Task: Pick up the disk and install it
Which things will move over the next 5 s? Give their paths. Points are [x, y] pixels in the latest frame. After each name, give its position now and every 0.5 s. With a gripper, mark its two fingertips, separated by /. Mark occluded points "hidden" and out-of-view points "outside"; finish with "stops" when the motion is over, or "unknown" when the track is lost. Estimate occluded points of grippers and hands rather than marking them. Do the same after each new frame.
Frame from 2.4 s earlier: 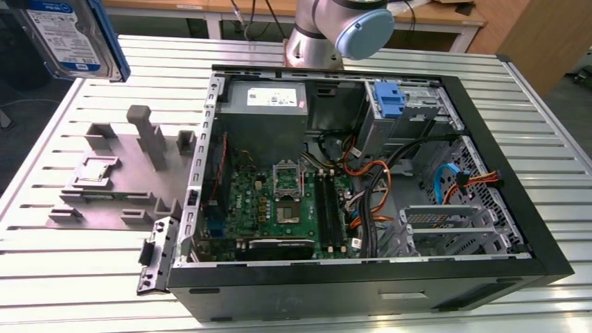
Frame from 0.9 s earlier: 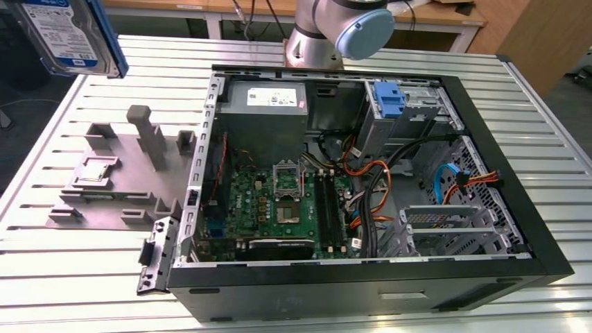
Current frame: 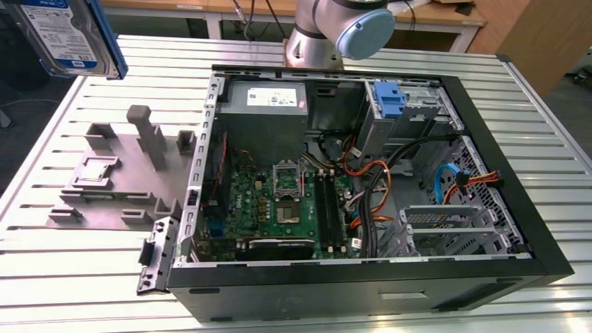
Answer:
hard disk in blue caddy: [63, 26] [62, 24] [60, 23] [59, 21] [58, 19] [56, 15] stops
gripper: [16, 3]/outside [15, 2]/outside outside outside outside outside outside outside outside outside outside

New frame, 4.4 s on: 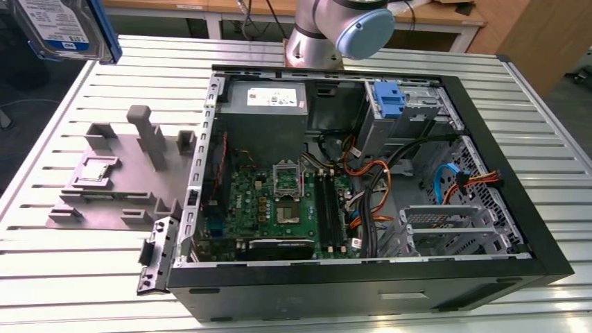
hard disk in blue caddy: [55, 11] [57, 11] [60, 11] [62, 11] [64, 11] [66, 11] [68, 11] [70, 11] [72, 11] stops

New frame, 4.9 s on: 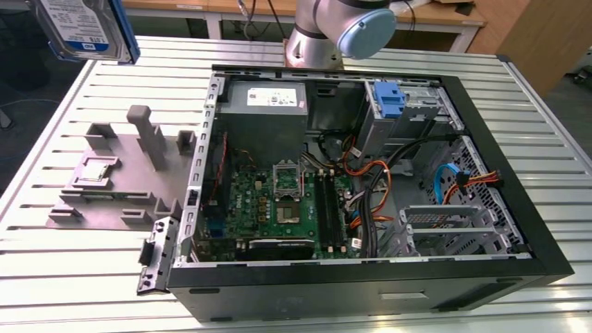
hard disk in blue caddy: [75, 11] [76, 11] [76, 12] [77, 12] [78, 12] [78, 13] [81, 14] [88, 15] [96, 15] [104, 15] [112, 15]

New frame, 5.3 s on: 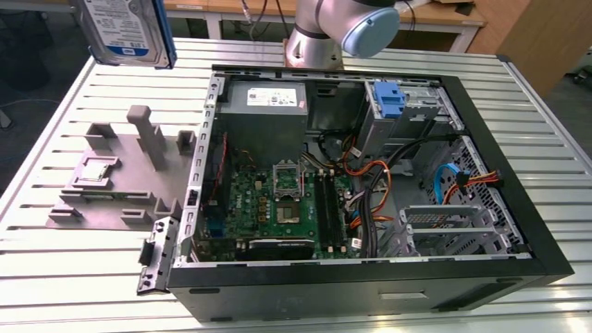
hard disk in blue caddy: [117, 15] [124, 15] [131, 16] [137, 16] [143, 16] [149, 16] [154, 17] [154, 20] [154, 23] [154, 26] [160, 28]
gripper: outside outside outside outside outside outside outside outside outside outside [125, 1]/outside

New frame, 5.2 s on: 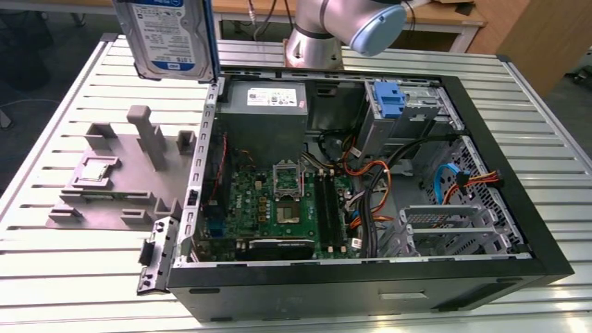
hard disk in blue caddy: [164, 29] [171, 29] [174, 29] [173, 30] [172, 33] [170, 39] [171, 43] [177, 44] [184, 45] [195, 45] [205, 45]
gripper: [129, 2]/outside [138, 2]/outside [140, 2]/outside [140, 3]/outside [138, 6]/outside [135, 12]/[144, 1] [134, 16]/[142, 5] [140, 17]/[149, 5] [151, 18]/[159, 6] [162, 18]/[169, 7] [174, 19]/[181, 7]

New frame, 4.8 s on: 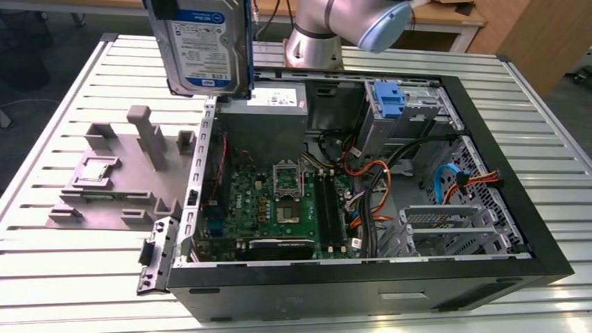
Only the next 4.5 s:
hard disk in blue caddy: [201, 45] [211, 45] [220, 46] [228, 46] [237, 46] [246, 46] [255, 46] [262, 47] [267, 48] [269, 50]
gripper: [169, 19]/[176, 7] [181, 19]/[187, 8] [191, 20]/[197, 9] [200, 21]/[205, 9] [209, 21]/[214, 10] [219, 22]/[223, 10] [228, 22]/[232, 11] [237, 23]/[240, 11] [239, 25]/[243, 13] [242, 26]/[245, 15]

